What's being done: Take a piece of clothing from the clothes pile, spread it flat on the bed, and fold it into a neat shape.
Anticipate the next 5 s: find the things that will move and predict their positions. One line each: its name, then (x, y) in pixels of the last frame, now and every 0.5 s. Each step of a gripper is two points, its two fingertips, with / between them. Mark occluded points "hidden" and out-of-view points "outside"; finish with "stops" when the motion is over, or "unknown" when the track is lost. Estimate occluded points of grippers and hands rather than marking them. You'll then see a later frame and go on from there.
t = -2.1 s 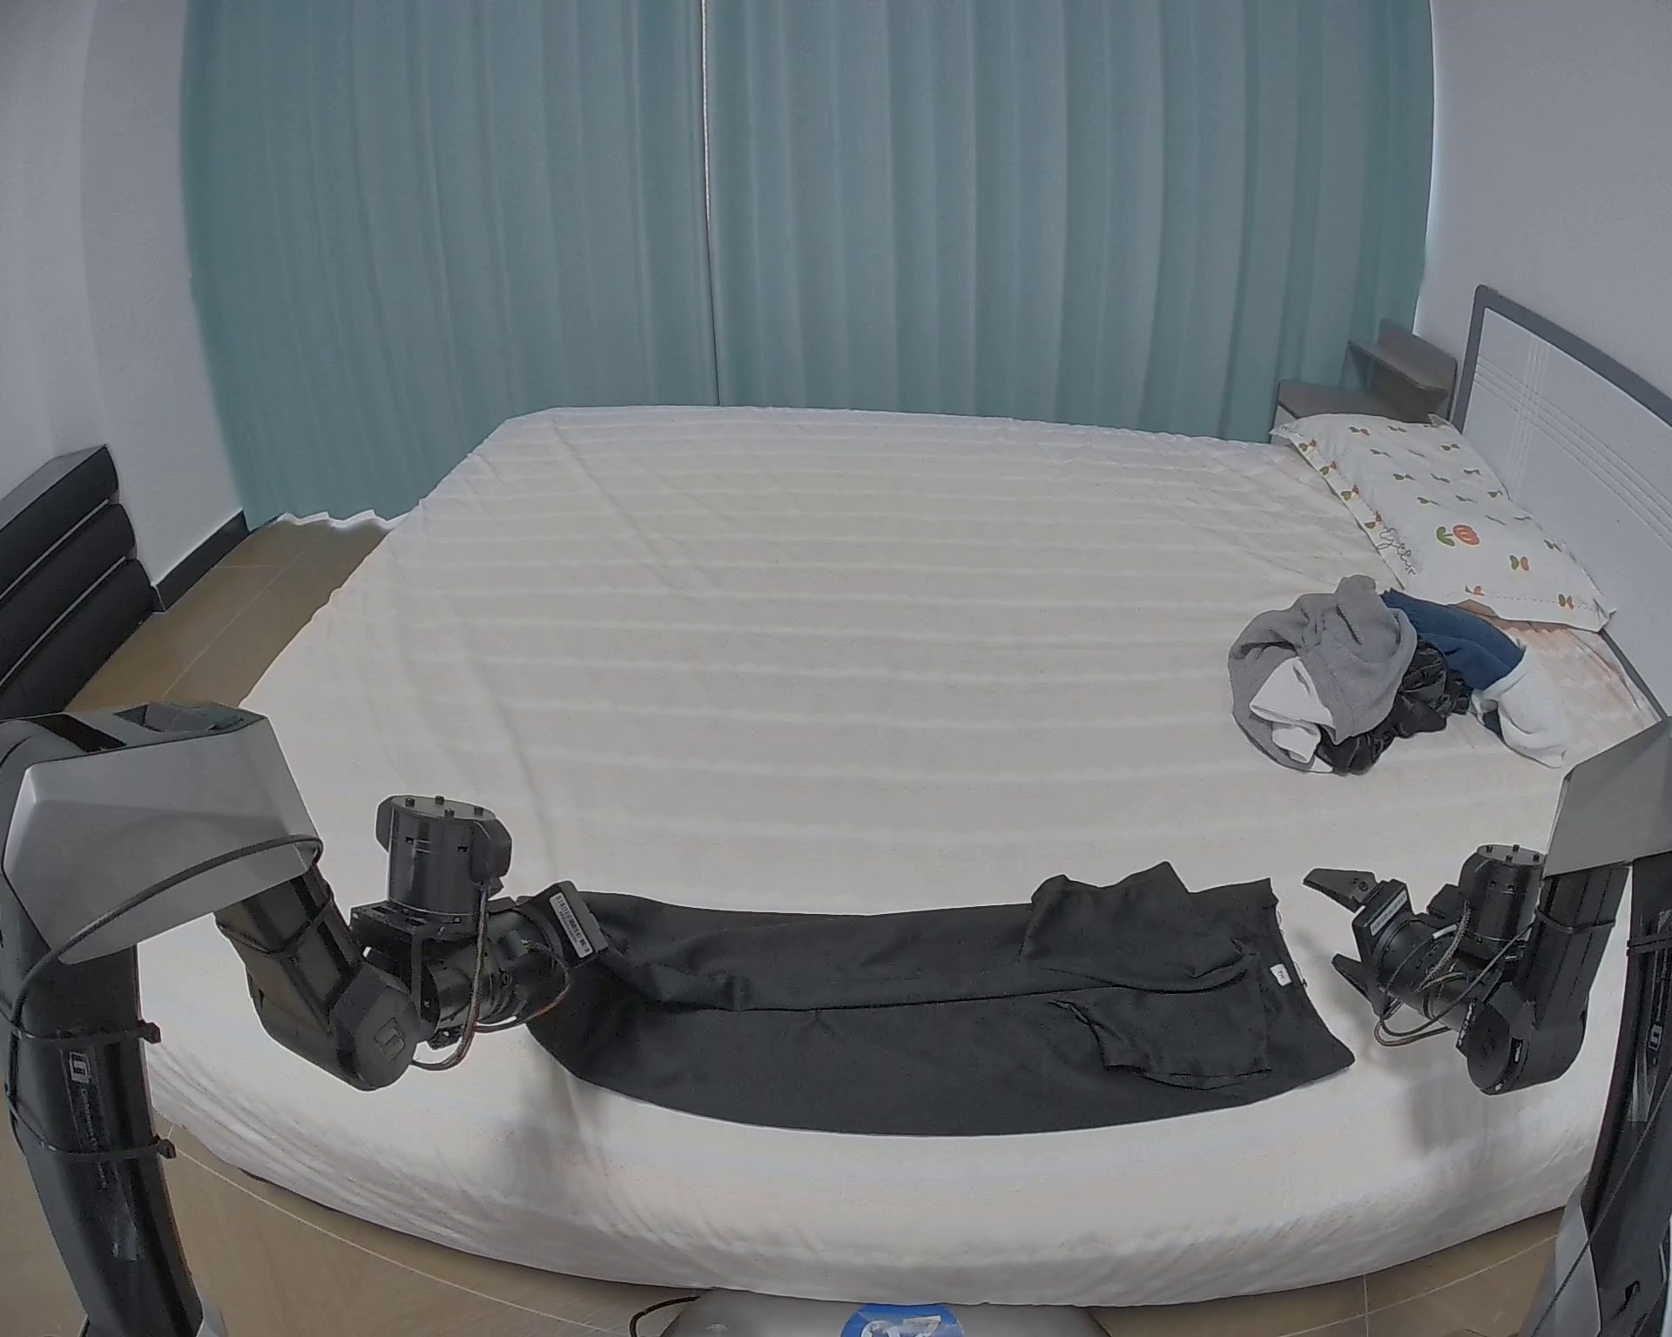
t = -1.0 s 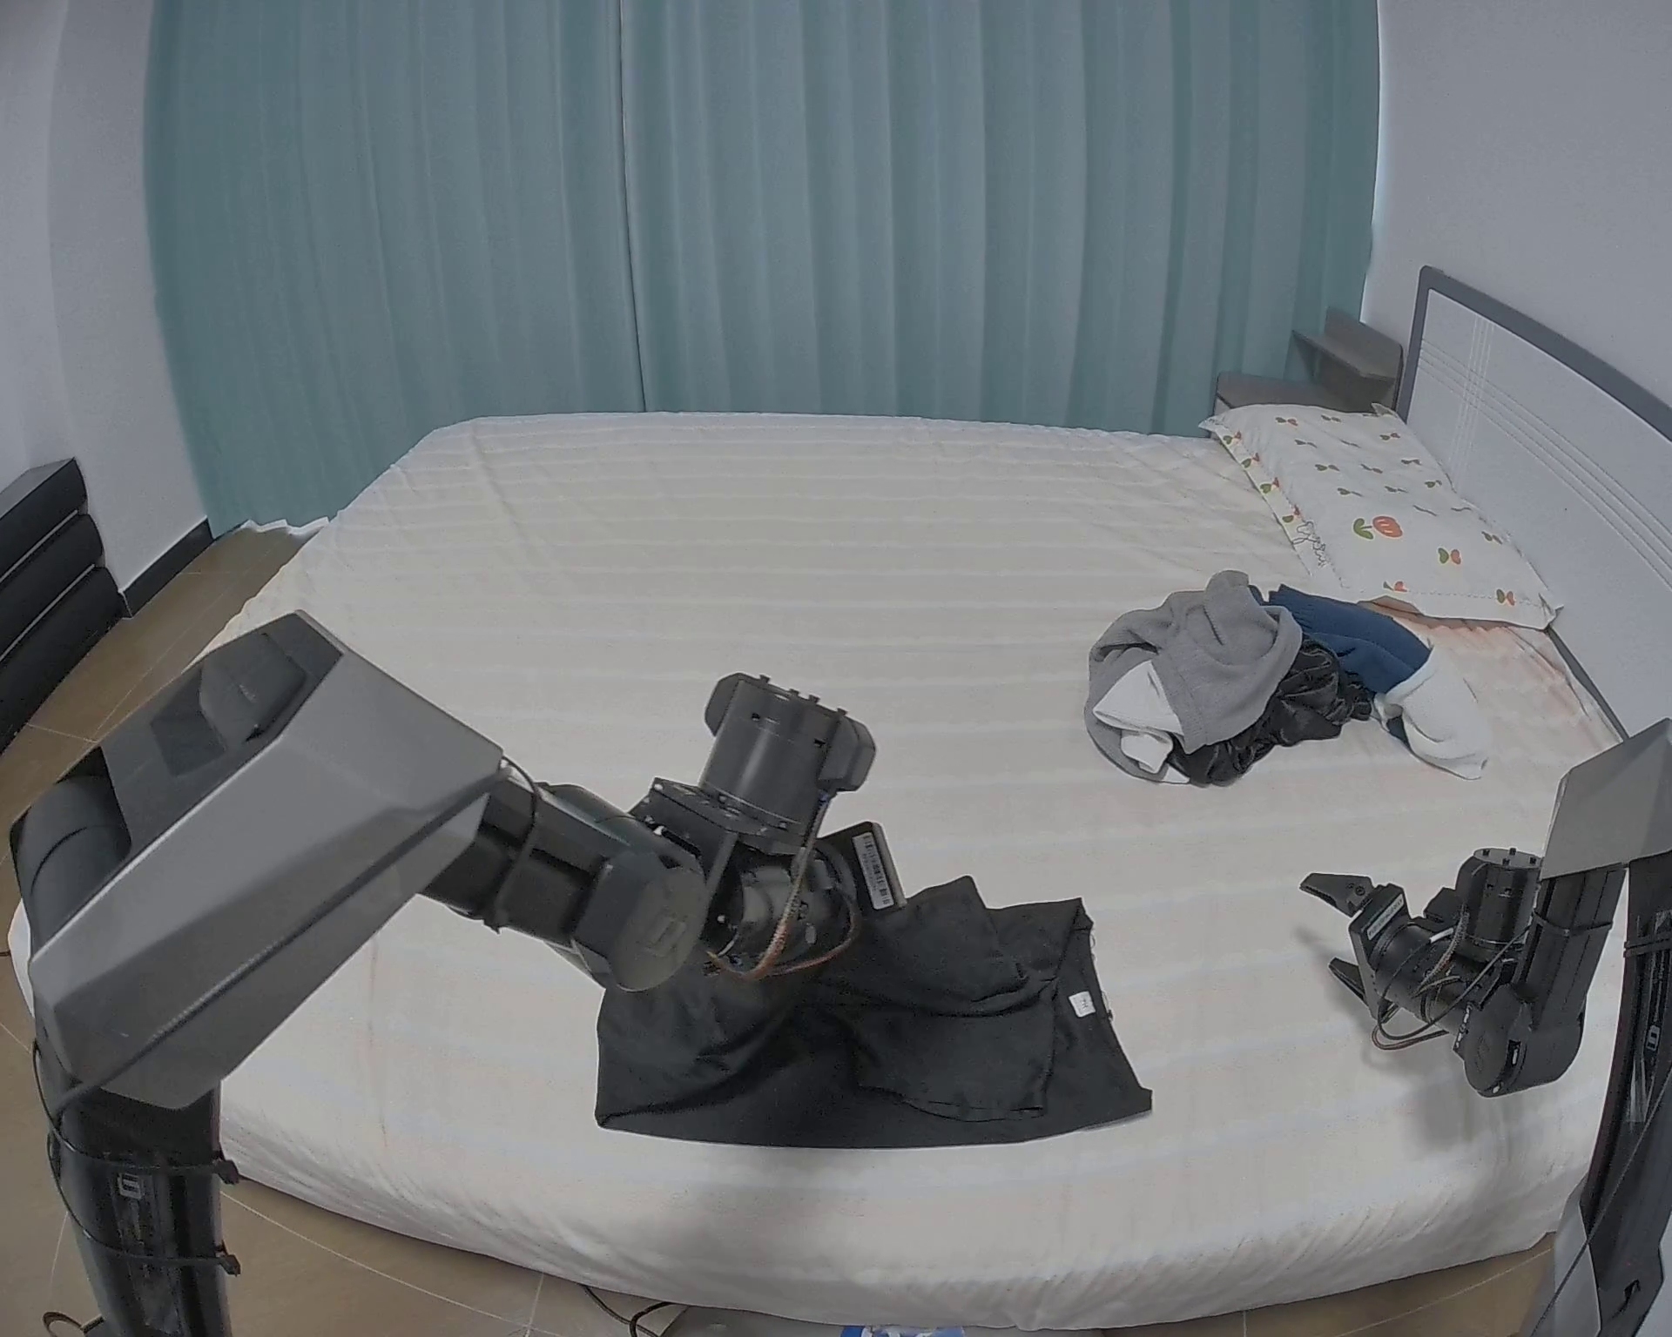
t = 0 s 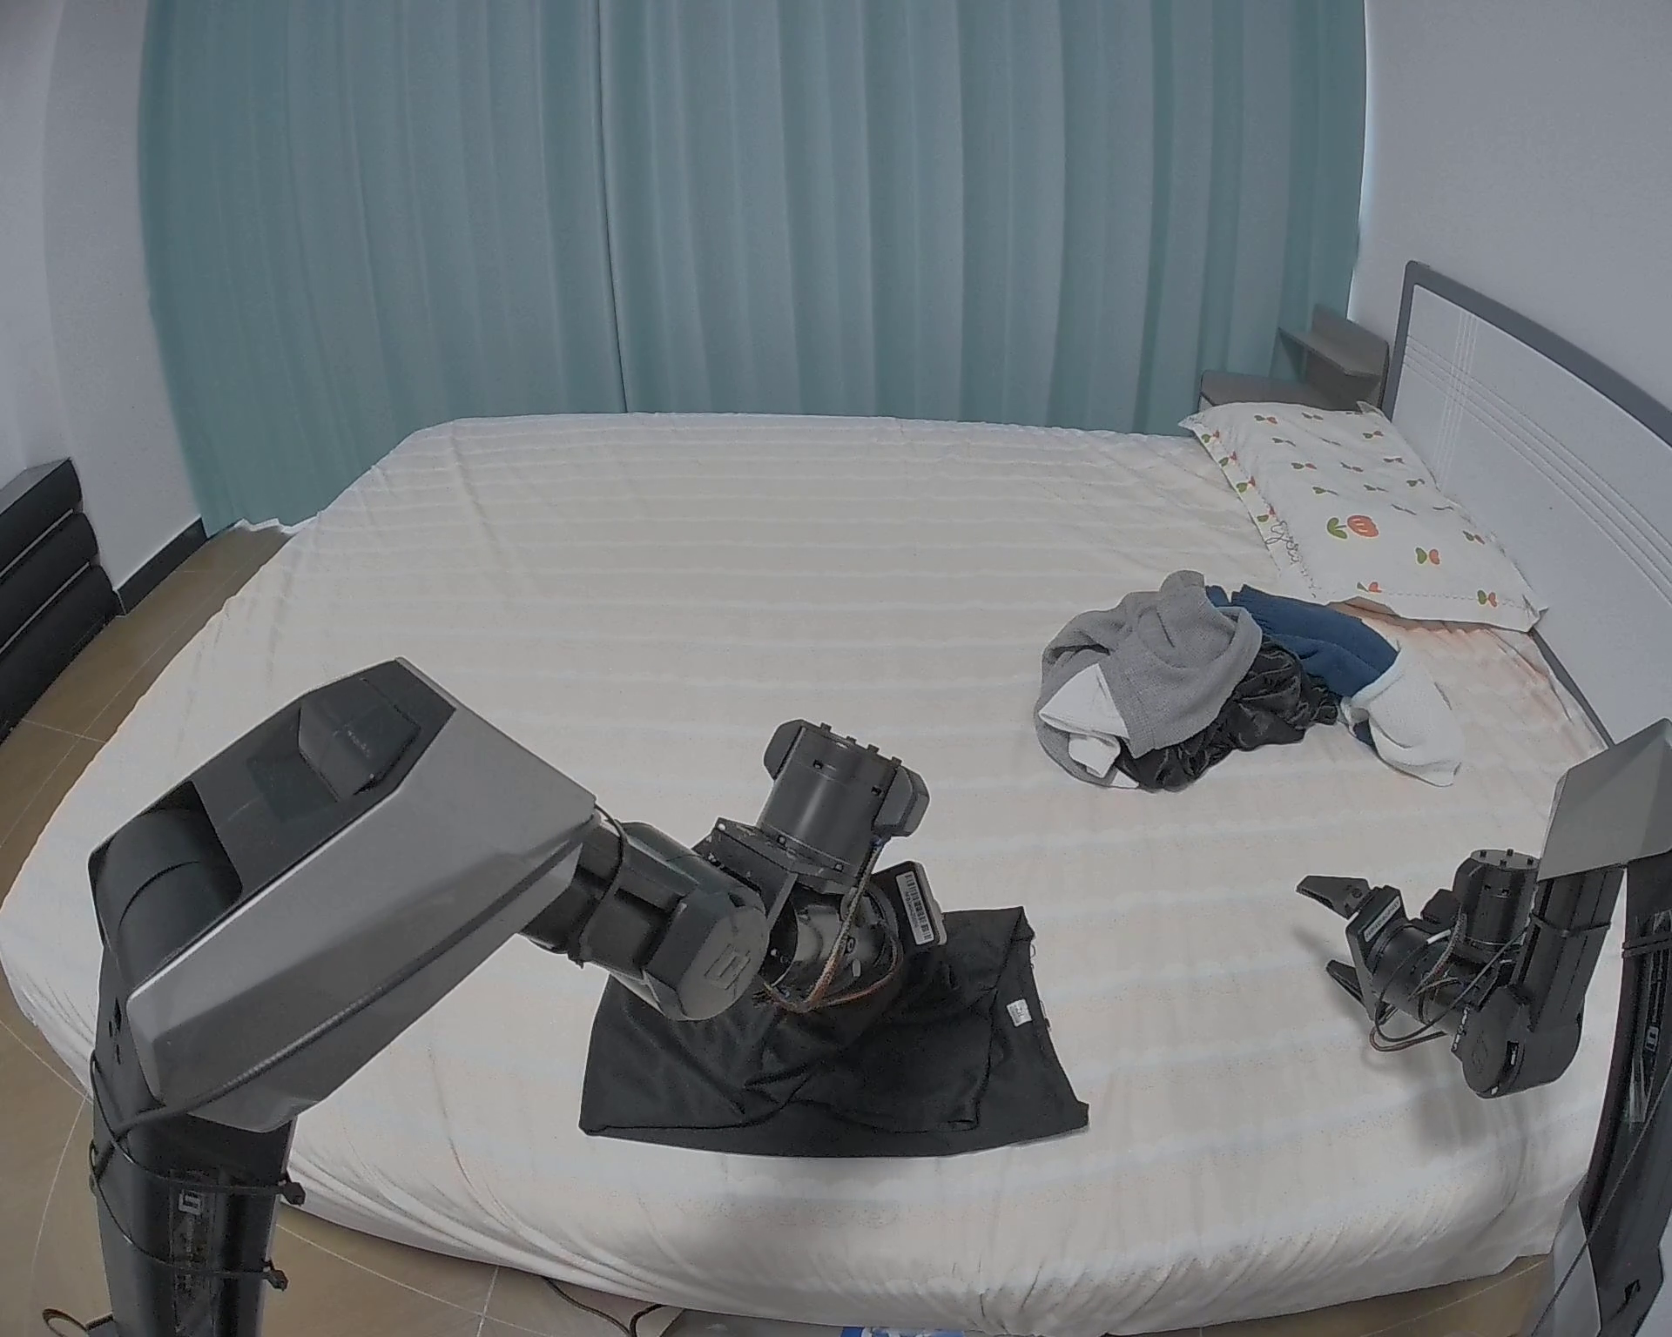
black trousers: (836, 1031) (837, 1023) (839, 1011) (839, 992) (850, 980) (927, 976) (1025, 975) (1046, 983) (1059, 987) stops
robot's left gripper: (852, 937)/(927, 911) (767, 990)/(892, 943) (683, 1030)/(786, 961) (611, 1040)/(701, 967) (582, 1014)/(660, 933) (549, 971)/(608, 878) (547, 975)/(607, 884) (550, 981)/(612, 893) stops
robot's right gripper: (1310, 875)/(1336, 955) (1310, 876)/(1336, 956) (1310, 877)/(1336, 956) (1308, 880)/(1336, 959) (1310, 880)/(1338, 959) (1246, 873)/(1287, 949) (1117, 877)/(1203, 928) (1046, 874)/(1157, 891) (1107, 913)/(1119, 914) (1206, 950)/(1213, 951) (1252, 970)/(1259, 972)

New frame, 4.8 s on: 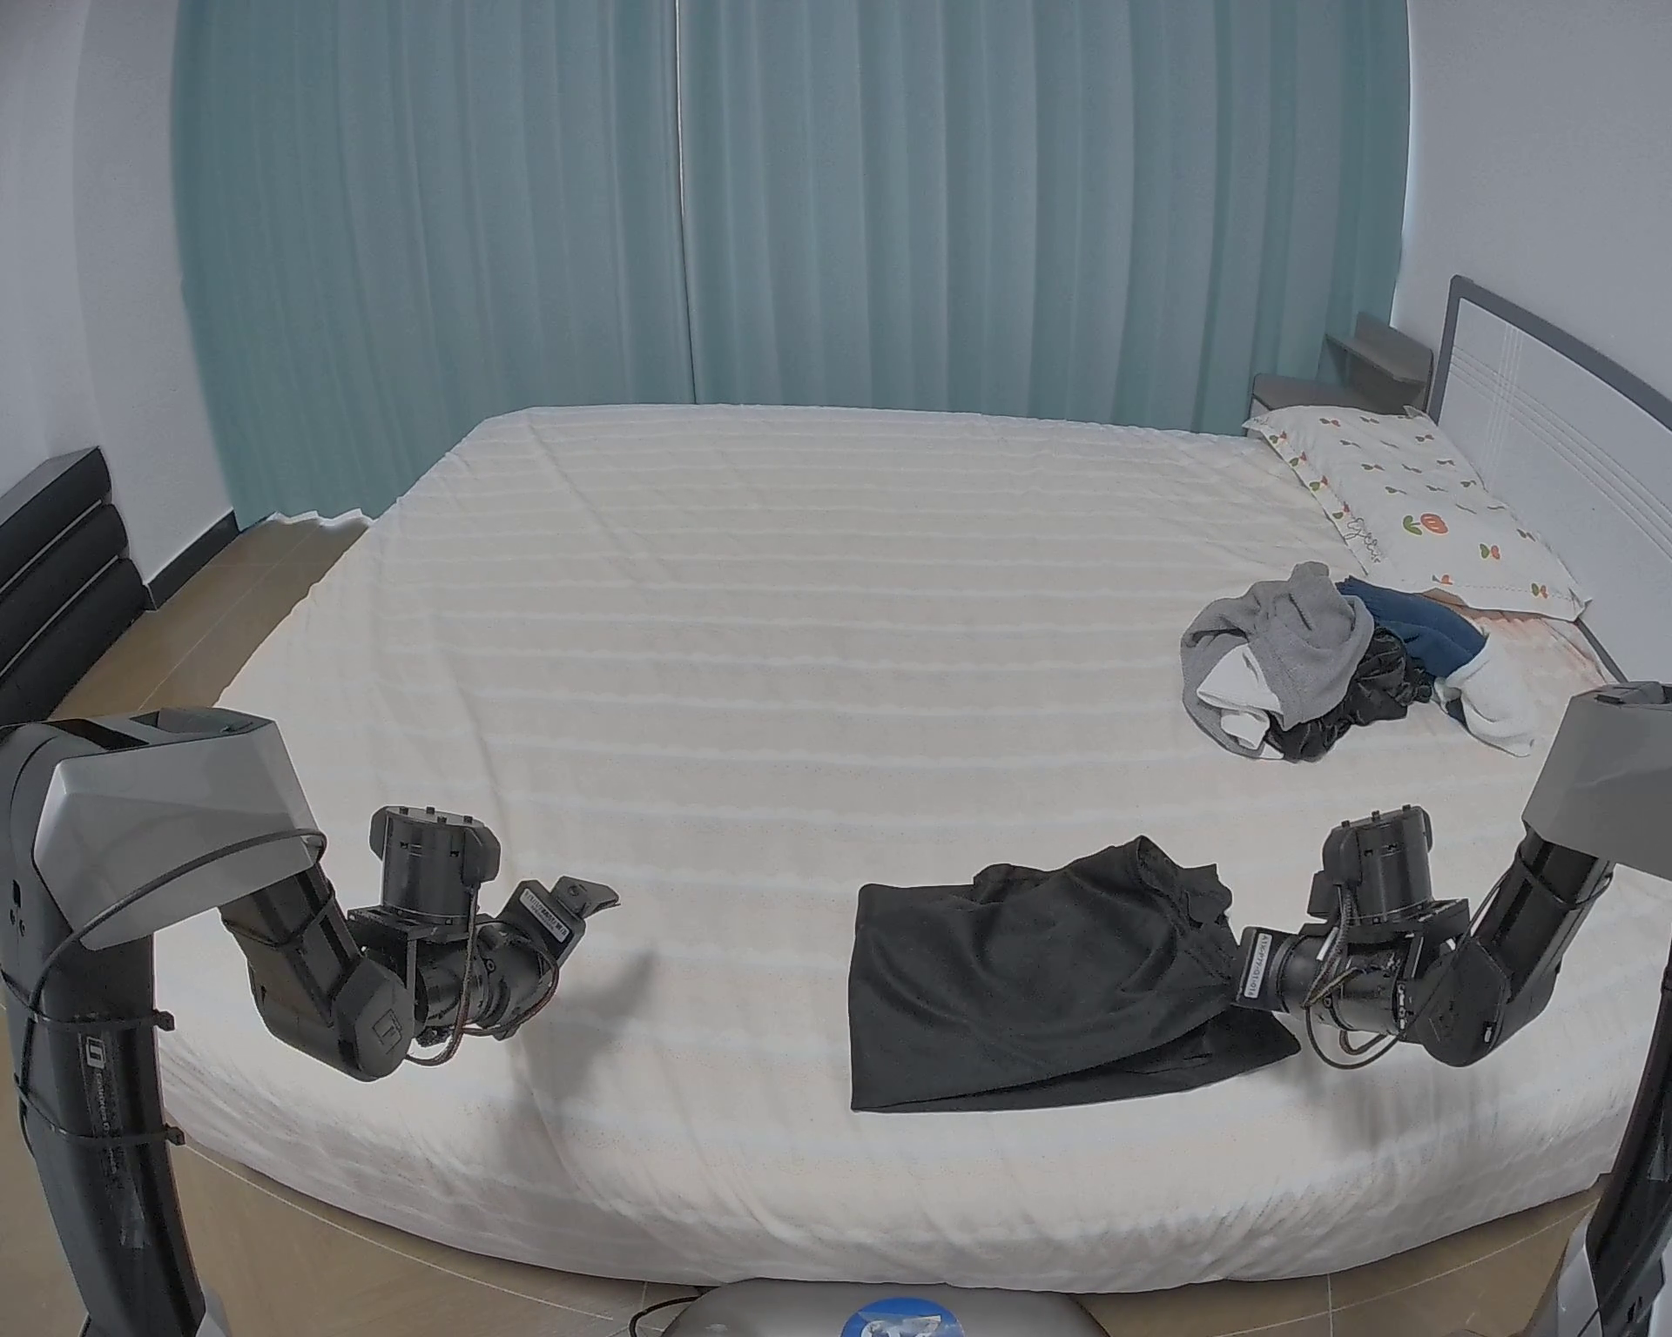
robot's right gripper: (1239, 956)/(1245, 957) (1232, 976)/(1314, 997) (1215, 854)/(1299, 889) (1113, 798)/(1187, 855) (1100, 806)/(1167, 859) (1167, 831)/(1171, 834) (1219, 825)/(1223, 828) (1224, 824)/(1241, 841) (1204, 836)/(1266, 899) (1233, 925)/(1285, 968) (1236, 973)/(1258, 987)

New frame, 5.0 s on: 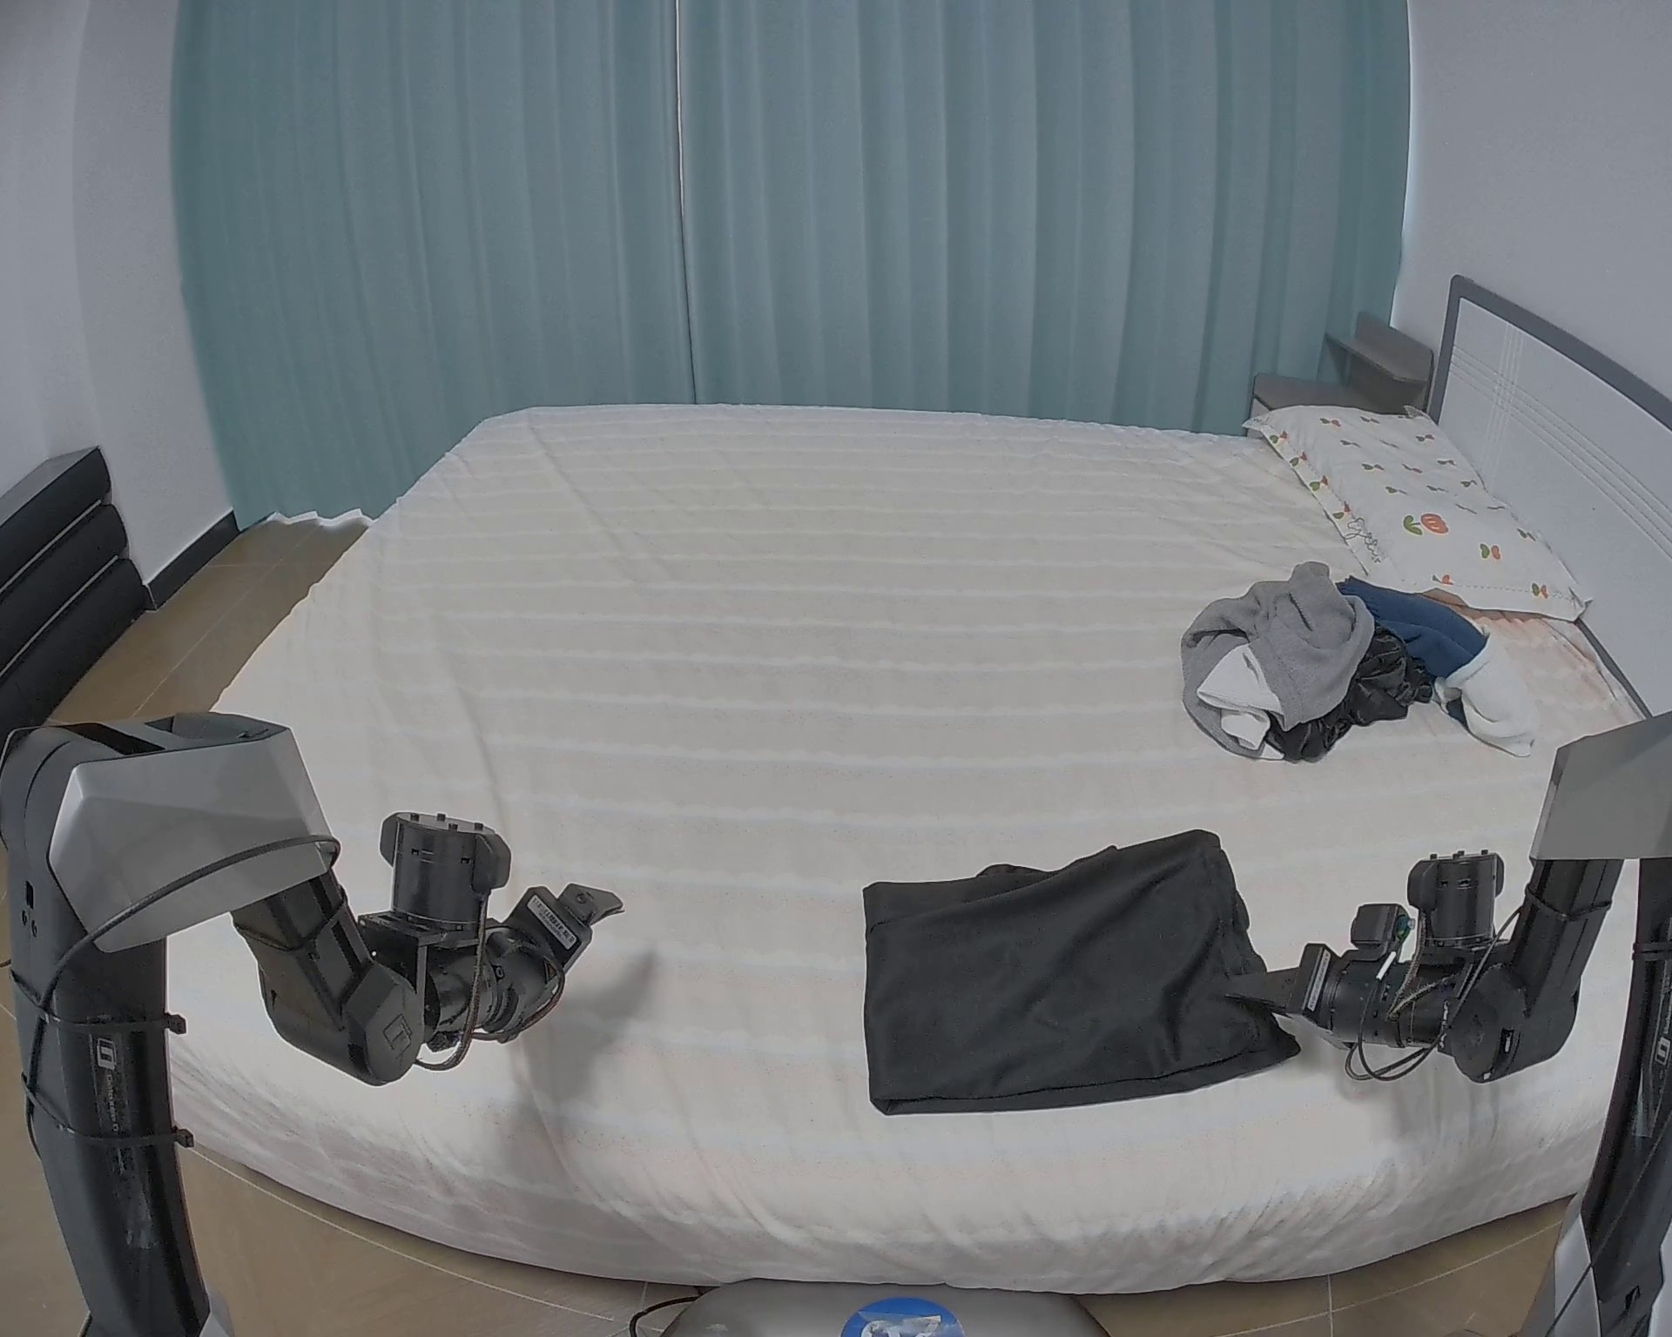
black trousers: (1071, 979) (1076, 979) (1079, 984) (1081, 998) (1083, 1011) (1084, 1021) (1084, 1021) (1084, 1021) (1083, 1016) (1080, 992) (1082, 983)
robot's right gripper: (1236, 973)/(1258, 987) (1282, 990)/(1285, 991) (1290, 1009)/(1295, 1011) (1261, 946)/(1317, 983) (1210, 854)/(1263, 915) (1230, 881)/(1236, 888) (1248, 872)/(1250, 876) (1243, 855)/(1271, 898) (1256, 931)/(1304, 975) (1262, 967)/(1314, 1001) (1281, 1012)/(1284, 1014)

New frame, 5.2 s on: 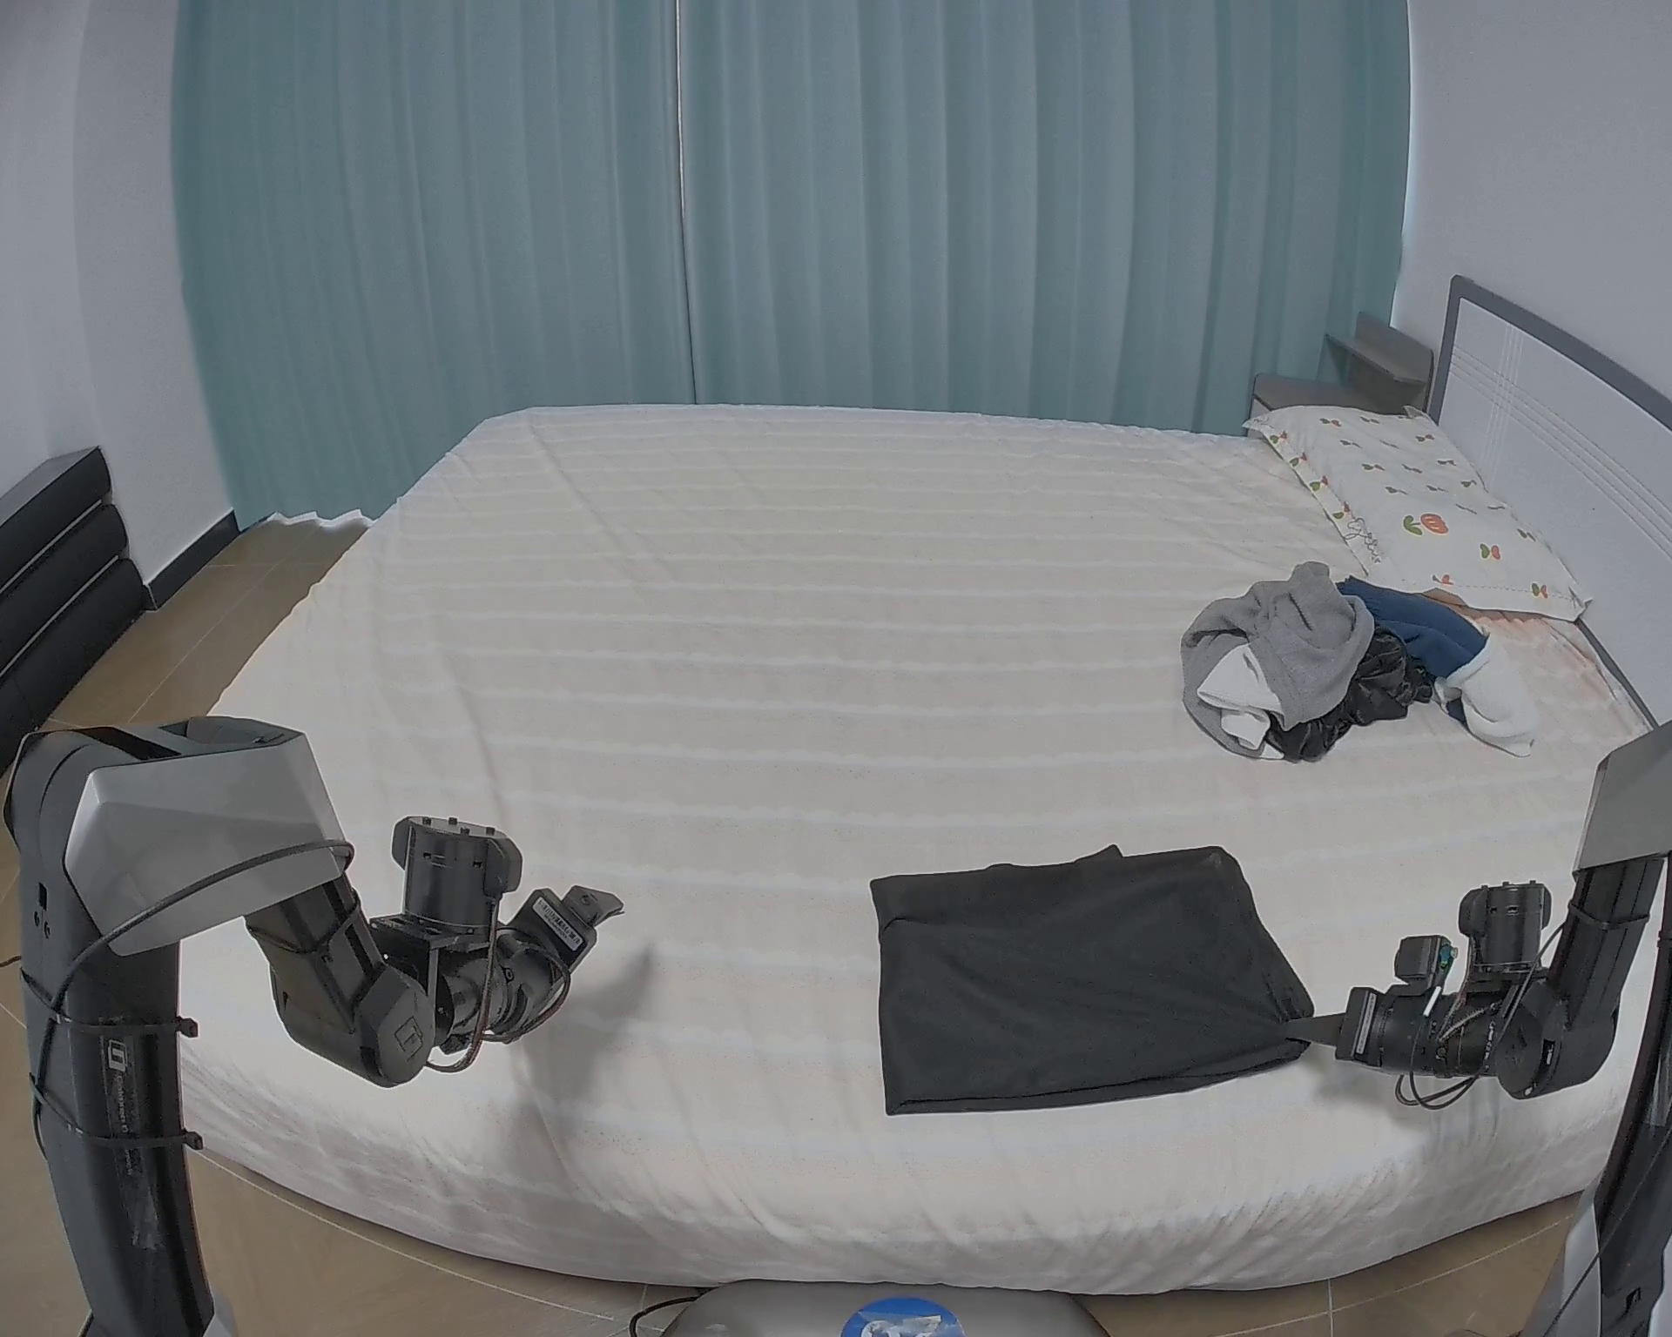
black trousers: (1084, 984) (1084, 984) (1080, 969) (1066, 943) (1011, 941) (921, 949) (883, 958) stops
robot's left gripper: (549, 987)/(617, 904) (549, 987)/(617, 904) (548, 988)/(618, 907) (566, 965)/(636, 883) (576, 956)/(646, 874) (585, 948)/(654, 866) (629, 936)/(717, 882) (659, 959)/(751, 920) (665, 965)/(745, 931) (697, 949)/(702, 946) (693, 944)/(698, 941)
robot's right gripper: (1292, 1018)/(1295, 1019) (1269, 995)/(1323, 1017) (1307, 857)/(1331, 933) (1308, 842)/(1327, 918) (1306, 846)/(1325, 921) (1305, 850)/(1325, 925) (1302, 857)/(1325, 929) stops

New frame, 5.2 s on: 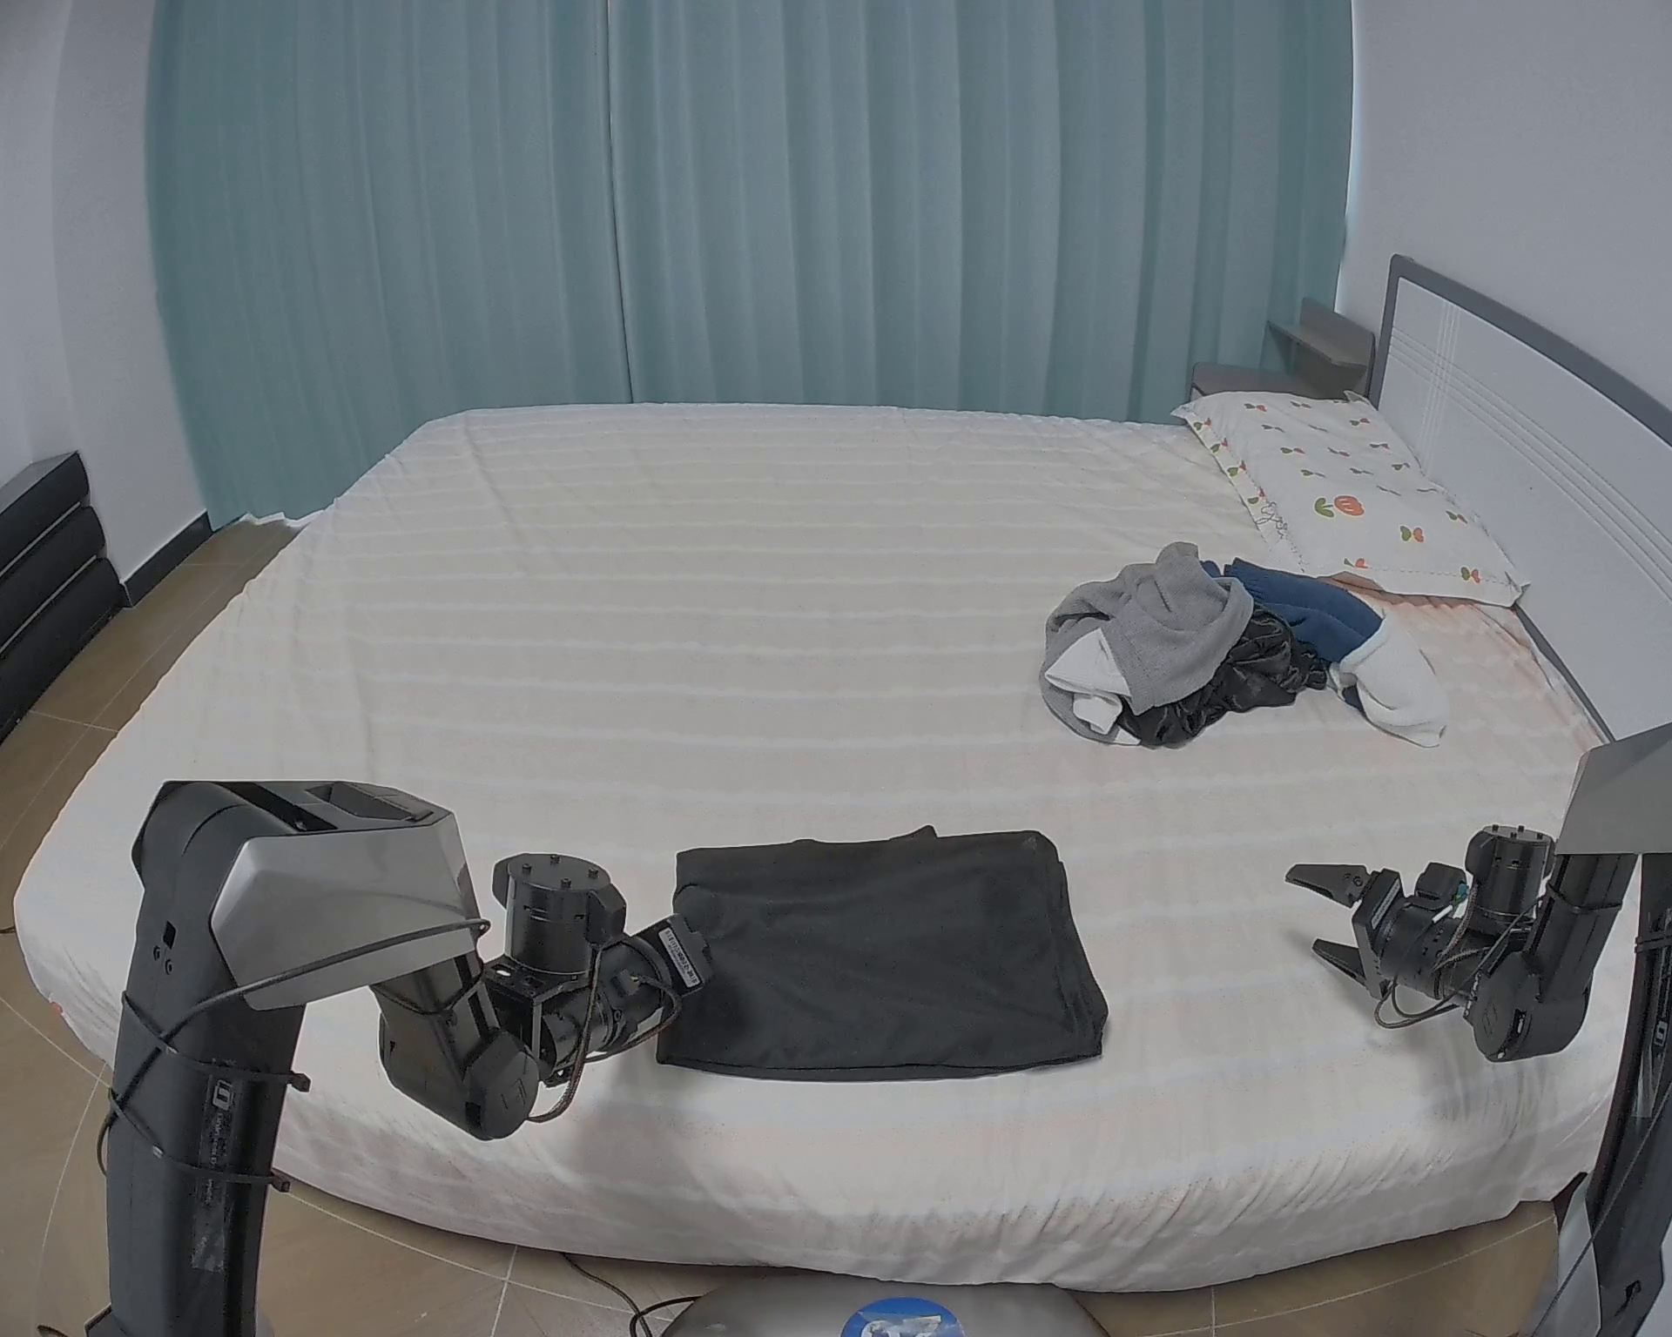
black trousers: (880, 958) (870, 957) (860, 956) (846, 955) (834, 952) (836, 957) stops
robot's left gripper: (693, 941)/(698, 938) (684, 937)/(690, 934) (660, 924)/(666, 921) (638, 914)/(643, 911) (627, 910)/(632, 906) (631, 923)/(637, 919) (587, 952)/(670, 898) (512, 905)/(595, 847) (395, 822)/(484, 760) (256, 729)/(364, 682) (83, 803)/(197, 801)
robot's right gripper: (1298, 864)/(1323, 934) (1298, 864)/(1323, 934) (1298, 864)/(1323, 934) (1298, 864)/(1323, 934) (1298, 864)/(1323, 934) (1298, 864)/(1323, 934) (1298, 864)/(1322, 934) (1301, 866)/(1327, 936) (1354, 794)/(1388, 868) (1476, 714)/(1516, 785) (1612, 825)/(1639, 836)

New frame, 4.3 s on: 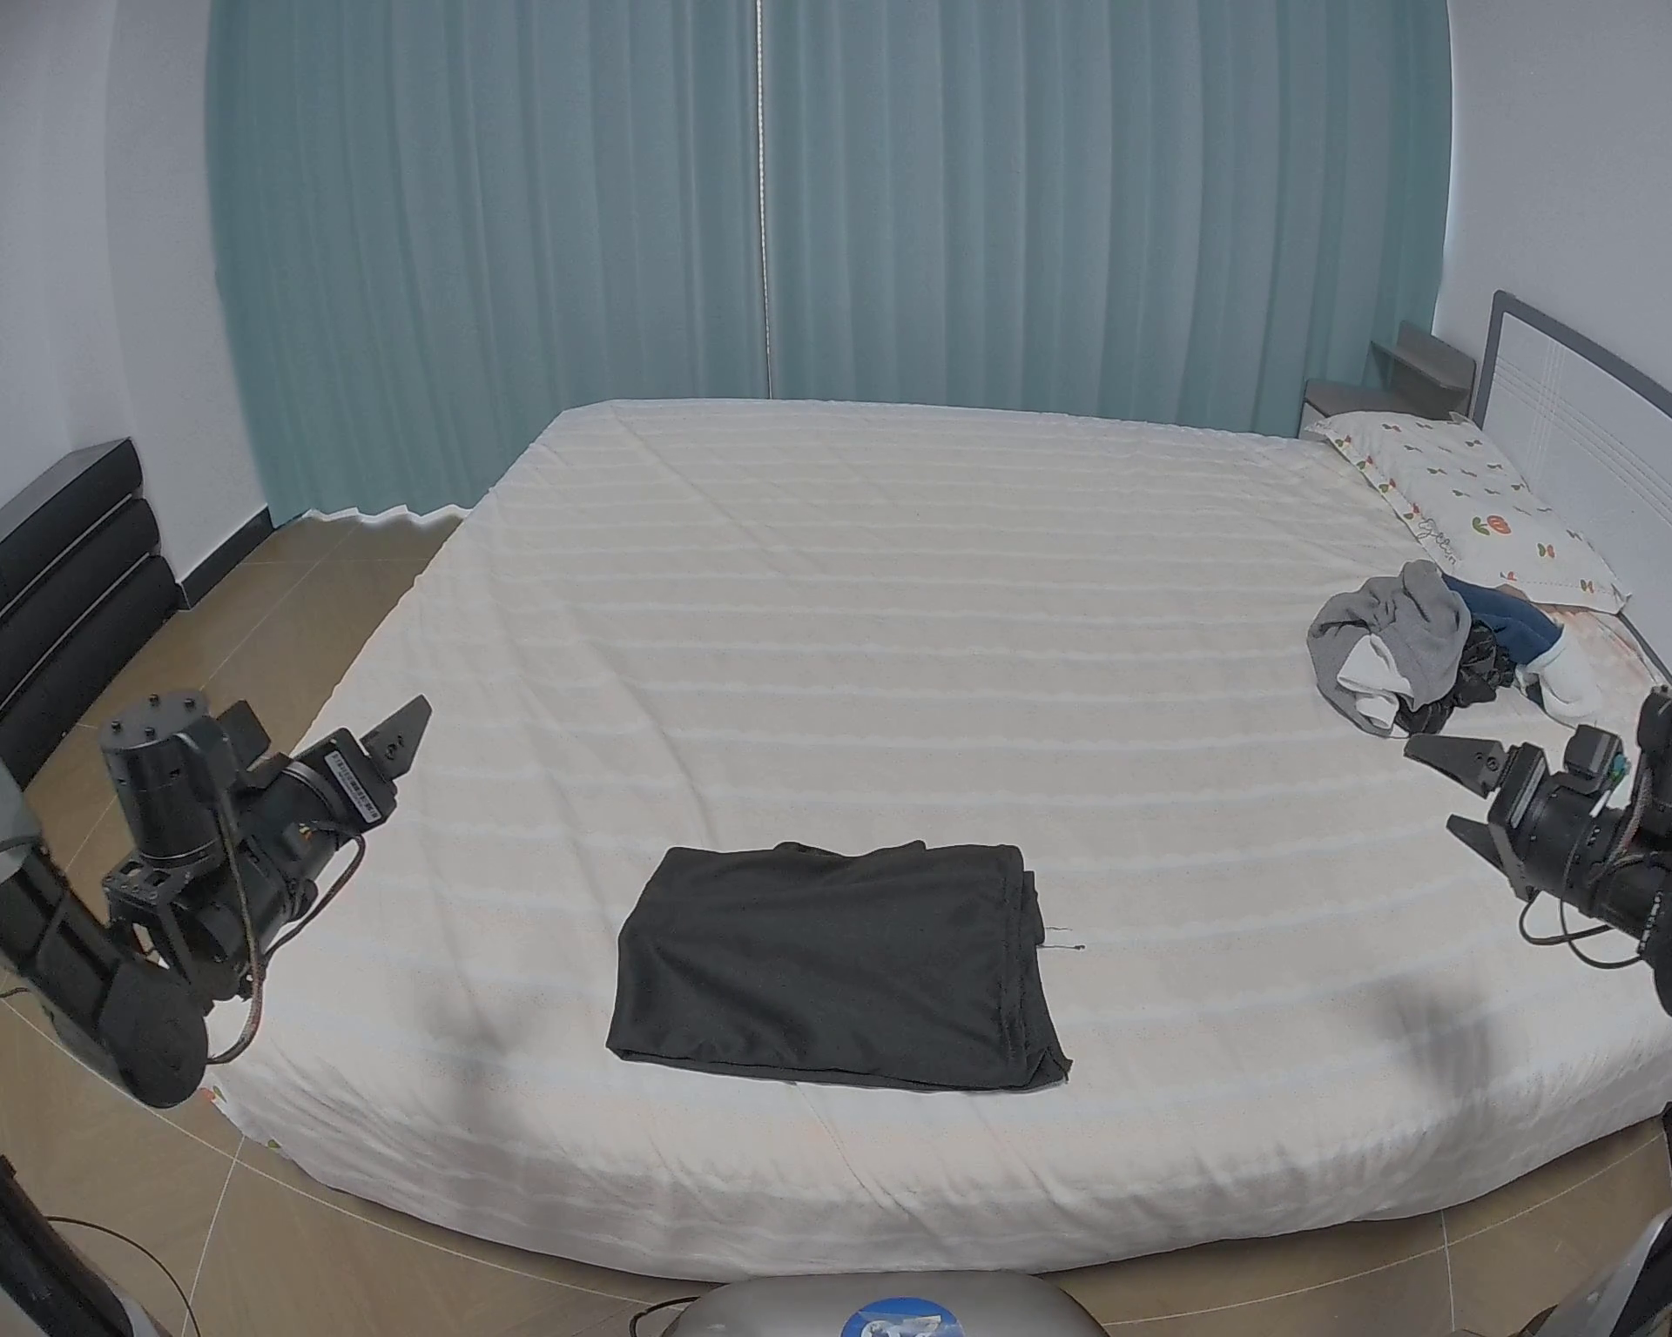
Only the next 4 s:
robot's left gripper: (321, 764)/(420, 706) (147, 741)/(262, 716) (22, 968)/(129, 1011) outside/(69, 1101) (12, 1060)/(118, 1112) (67, 1096)/(179, 1161) (60, 1094)/(171, 1154) (76, 1099)/(193, 1173) (43, 1094)/(152, 1139)
robot's right gripper: (1418, 736)/(1456, 813) (1567, 736)/(1600, 781) (1629, 1042)/outside (1604, 1095)/outside (1587, 1107)/outside (1606, 1087)/outside (1570, 1128)/(1661, 1046) (1567, 1127)/(1655, 1066) (1566, 1128)/(1655, 1066)

